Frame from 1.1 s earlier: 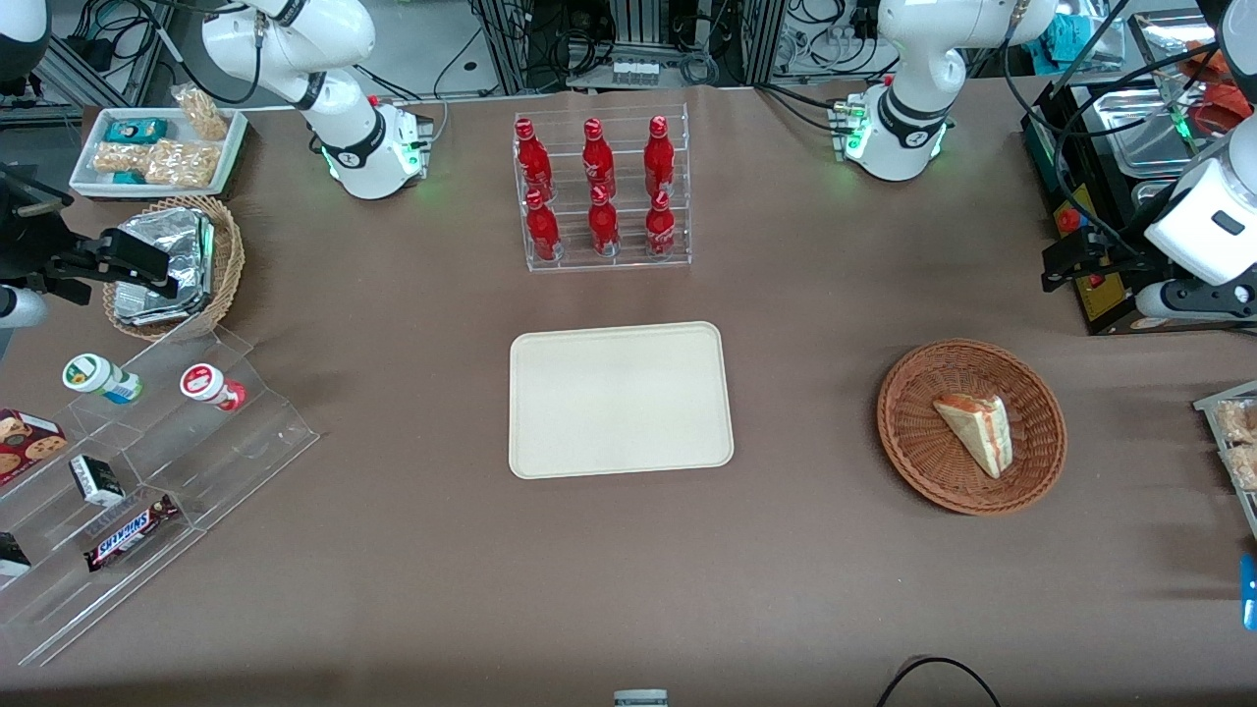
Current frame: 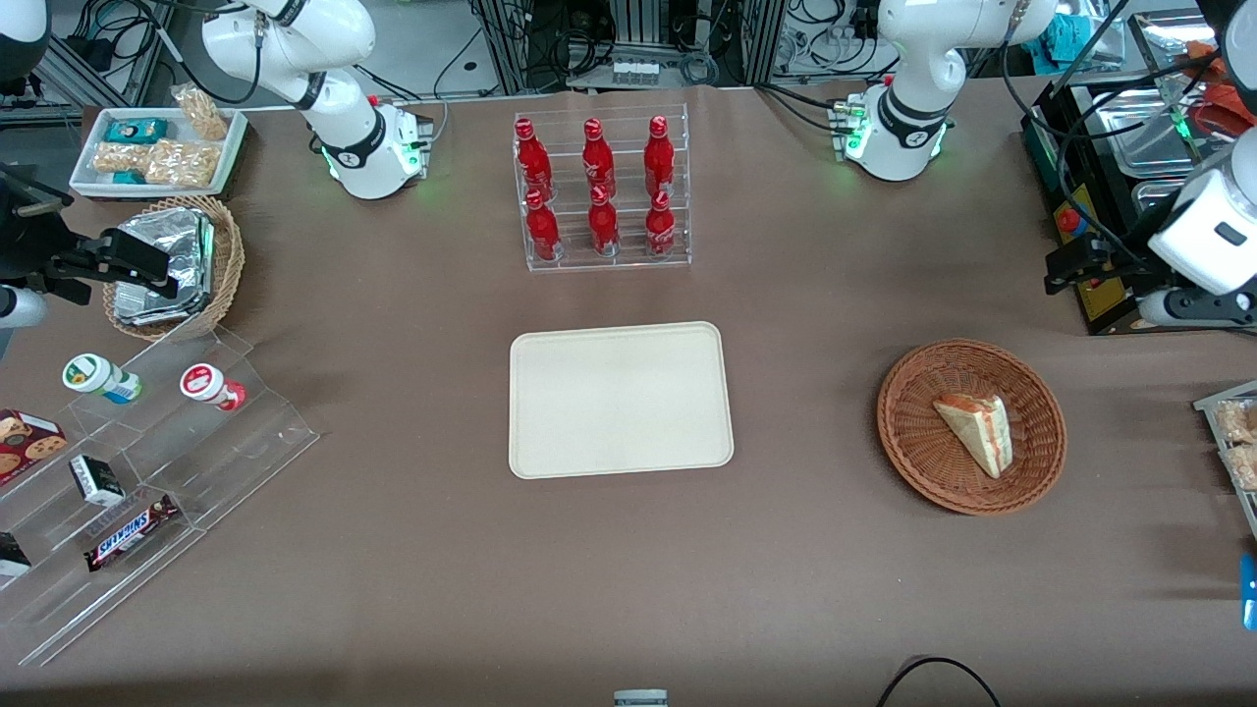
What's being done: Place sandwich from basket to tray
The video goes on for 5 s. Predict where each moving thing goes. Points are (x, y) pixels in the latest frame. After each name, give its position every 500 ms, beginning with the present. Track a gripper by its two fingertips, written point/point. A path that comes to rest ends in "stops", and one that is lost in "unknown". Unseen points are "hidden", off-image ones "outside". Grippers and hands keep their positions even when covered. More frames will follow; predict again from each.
triangular sandwich: (978, 430) (978, 430) (978, 430) (978, 430) (980, 427) (911, 421) (781, 417) (684, 411) (651, 402) (623, 394) (623, 393)
gripper: (1051, 288)/(1130, 288) (1016, 344)/(1083, 341) (985, 395)/(1040, 384) (975, 431)/(1015, 403) (973, 418)/(992, 406) (929, 407)/(938, 406) (774, 390)/(783, 390) (661, 375)/(670, 374) (622, 369)/(630, 368) (599, 374)/(634, 369) (644, 337)/(701, 323)

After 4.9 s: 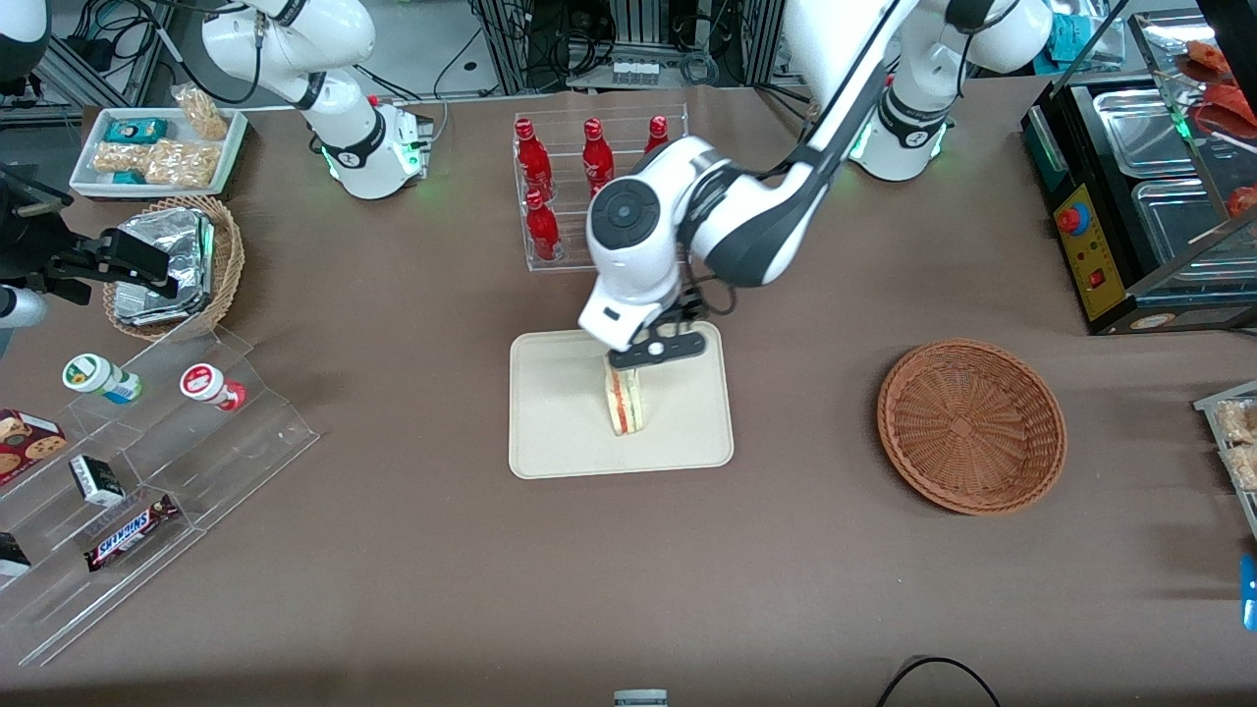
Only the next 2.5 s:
gripper: (627, 338)/(684, 327) (738, 364)/(797, 348) (847, 343)/(912, 332) (940, 305)/(1011, 303) (1005, 290)/(1082, 293) (1046, 292)/(1126, 291)

